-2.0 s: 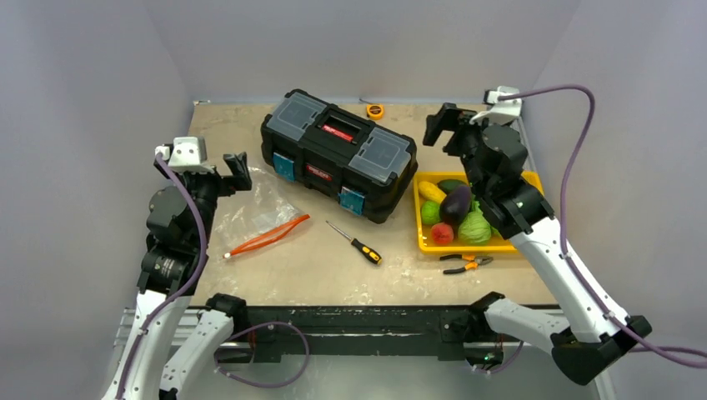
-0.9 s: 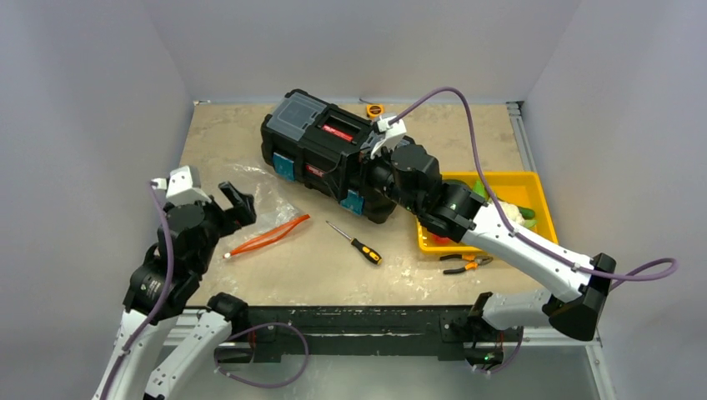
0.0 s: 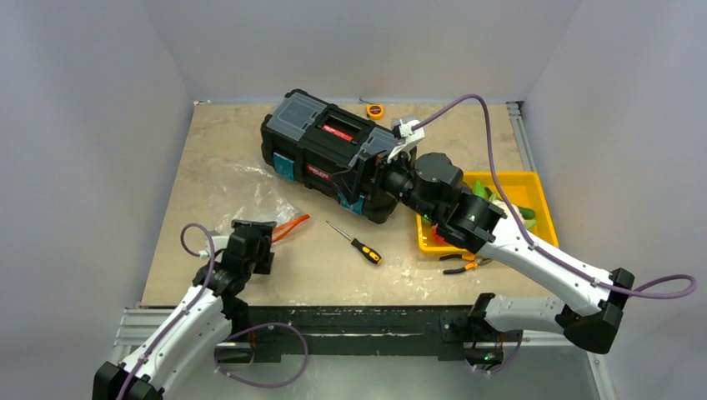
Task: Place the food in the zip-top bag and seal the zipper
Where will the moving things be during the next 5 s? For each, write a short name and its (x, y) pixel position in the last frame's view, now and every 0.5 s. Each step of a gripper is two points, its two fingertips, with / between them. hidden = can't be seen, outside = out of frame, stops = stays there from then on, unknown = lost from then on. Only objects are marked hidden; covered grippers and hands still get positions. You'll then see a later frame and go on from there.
clear zip-top bag with orange zipper: (256, 212) (256, 212) (251, 206) (230, 222) (225, 244) (257, 247) (267, 248) (269, 245) (270, 232) stops
robot's left gripper: (271, 252)/(273, 223) (261, 245)/(258, 221) (251, 230)/(251, 225) (218, 210)/(219, 209) (221, 219)/(222, 219) (273, 228)/(274, 228) (282, 223)/(283, 223) (250, 216)/(284, 209) (245, 216)/(278, 218) (269, 194)/(290, 196) (276, 204)/(291, 205)
robot's right gripper: (332, 175)/(363, 162) (332, 178)/(363, 165) (333, 176)/(365, 164) (332, 183)/(365, 173) (288, 225)/(317, 200) (272, 244)/(296, 224) (285, 242)/(289, 239) (286, 242)/(287, 242) (292, 234)/(293, 234) stops

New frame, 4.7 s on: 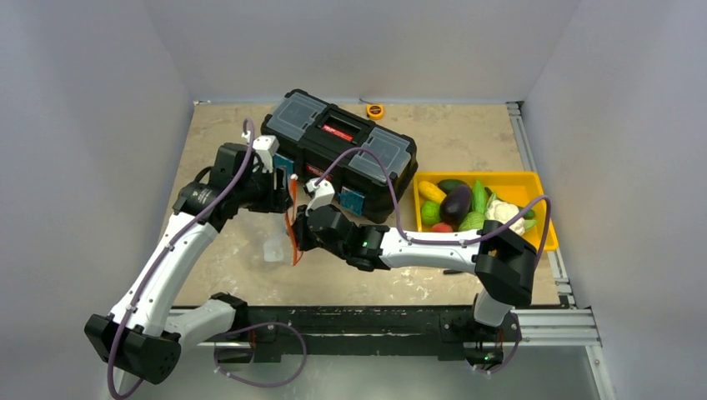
purple eggplant: (455, 207) (455, 207) (455, 207) (455, 207) (455, 207) hidden hidden hidden hidden hidden (372, 183)
robot's left gripper: (271, 200)/(291, 202) (278, 205)/(288, 207) (274, 205)/(276, 205) (266, 205)/(267, 205) (265, 212)/(266, 212) stops
robot's right gripper: (288, 231)/(289, 230) (287, 231)/(288, 230) (282, 231)/(283, 230) (305, 235)/(306, 235) (313, 239)/(334, 228) (425, 198)/(442, 204) (440, 188)/(472, 202) (440, 191)/(471, 203) (444, 197)/(468, 207) (453, 186)/(479, 198) (366, 188)/(387, 180)

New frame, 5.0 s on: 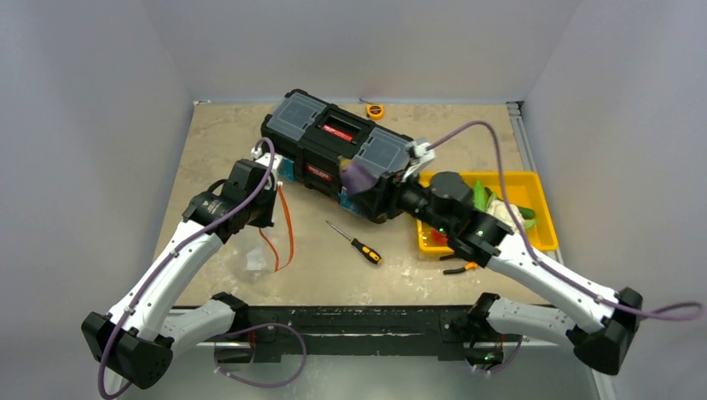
purple eggplant: (362, 186) (320, 208) (288, 224) (285, 221) (282, 217) (263, 237) (246, 250) (239, 249) stops
robot's right gripper: (351, 196)/(371, 187) (293, 237)/(314, 231) (276, 230)/(299, 228) (273, 222)/(295, 228) (271, 220)/(294, 223) (263, 221)/(292, 222) (274, 231)/(295, 226) (284, 233)/(288, 232) (308, 213)/(329, 203) (440, 187)/(457, 193) (432, 218)/(450, 225)

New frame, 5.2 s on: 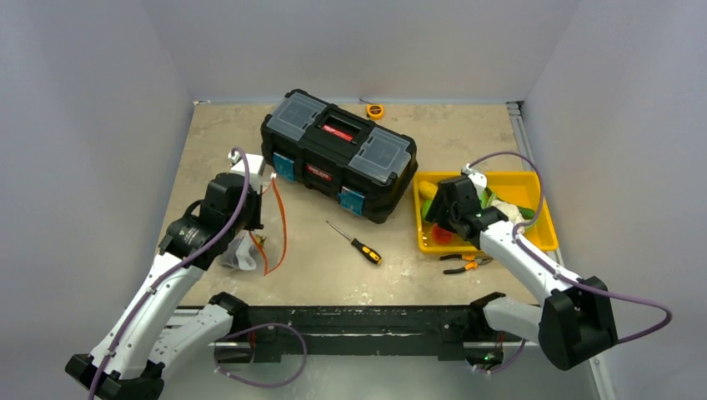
red peach: (442, 234) (441, 235) (435, 236) (435, 236) (438, 226) (381, 202) (286, 234) (268, 227) (269, 228) (250, 255) (249, 255)
robot's right gripper: (431, 215)/(450, 223) (435, 219)/(457, 227) (431, 226)/(451, 233) (430, 229)/(444, 234) (439, 211)/(455, 217) (368, 197)/(381, 191) (274, 232)/(285, 222) (260, 221)/(272, 213) (265, 216)/(279, 209) (262, 217)/(287, 206) (291, 219)/(313, 208)

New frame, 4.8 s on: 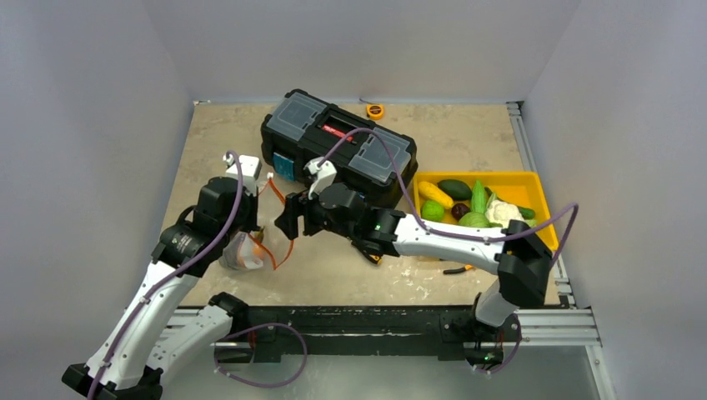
round bright green fruit: (432, 212) (432, 212) (432, 212) (432, 212) (432, 212) (432, 213) (438, 204) (390, 193) (333, 202) (280, 219) (271, 212)
robot's right gripper: (276, 221)/(299, 210) (348, 206)/(375, 198) (441, 186)/(465, 196) (427, 201)/(449, 211) (423, 204)/(445, 213) (425, 206)/(444, 214) (435, 200)/(450, 206) (392, 189)/(407, 186) (297, 223)/(308, 211) (271, 224)/(284, 212) (266, 215)/(280, 206)

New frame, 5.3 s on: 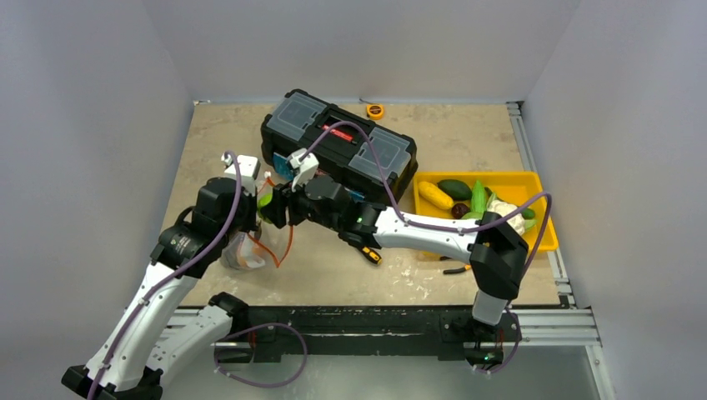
round bright green fruit: (271, 207) (266, 241) (263, 241) stops
robot's right gripper: (265, 209)/(280, 200) (259, 214)/(283, 201) (279, 211)/(303, 197) (358, 193)/(388, 184) (446, 180)/(468, 191) (434, 188)/(453, 201) (427, 181)/(448, 200) (432, 181)/(442, 208) (437, 185)/(442, 205) (442, 189)/(446, 205) (434, 181)/(442, 190)

